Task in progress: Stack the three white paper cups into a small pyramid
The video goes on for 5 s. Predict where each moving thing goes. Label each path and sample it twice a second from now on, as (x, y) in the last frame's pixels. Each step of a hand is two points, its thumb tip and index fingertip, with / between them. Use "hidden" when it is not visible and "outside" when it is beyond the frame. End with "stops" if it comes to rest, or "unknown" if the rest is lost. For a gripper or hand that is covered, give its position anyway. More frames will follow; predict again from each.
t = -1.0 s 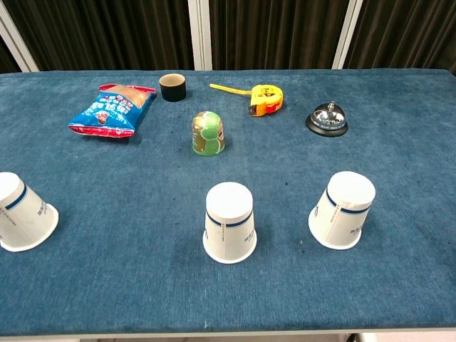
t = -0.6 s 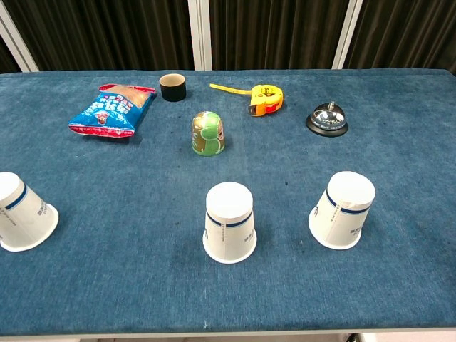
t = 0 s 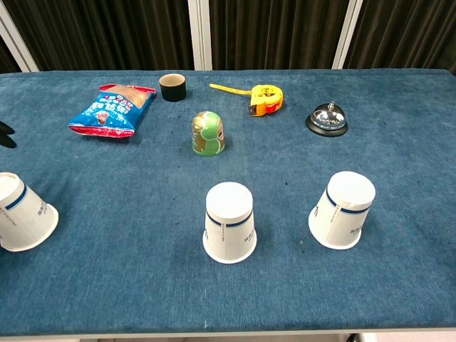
white paper cup: (22, 212) (22, 212) (36, 200) (109, 196) (162, 214) (175, 215) (176, 220) stops
white paper cup: (342, 210) (342, 210) (342, 210) (342, 210) (342, 210) (342, 210) (342, 210) (342, 210) (341, 210) (332, 197) (287, 153)
left hand: (0, 210)/(16, 146) (0, 214)/(29, 167) (10, 204)/(42, 166) (88, 200)/(123, 164) (144, 220)/(181, 185) (159, 221)/(195, 186) (157, 222)/(205, 163) (71, 170)/(110, 98) outside outside outside
right hand: outside outside outside outside outside outside outside (455, 187)/(390, 115) (388, 210)/(330, 153) (360, 193)/(321, 163) (320, 148)/(277, 107)

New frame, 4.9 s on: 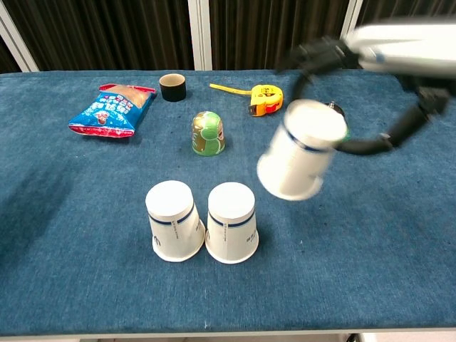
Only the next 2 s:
white paper cup: (301, 150) (229, 165) (184, 174) (189, 169) (193, 172)
right hand: (336, 146)/(293, 104) (257, 156)/(212, 120) (207, 163)/(162, 131) (213, 154)/(166, 117) (222, 144)/(164, 81)

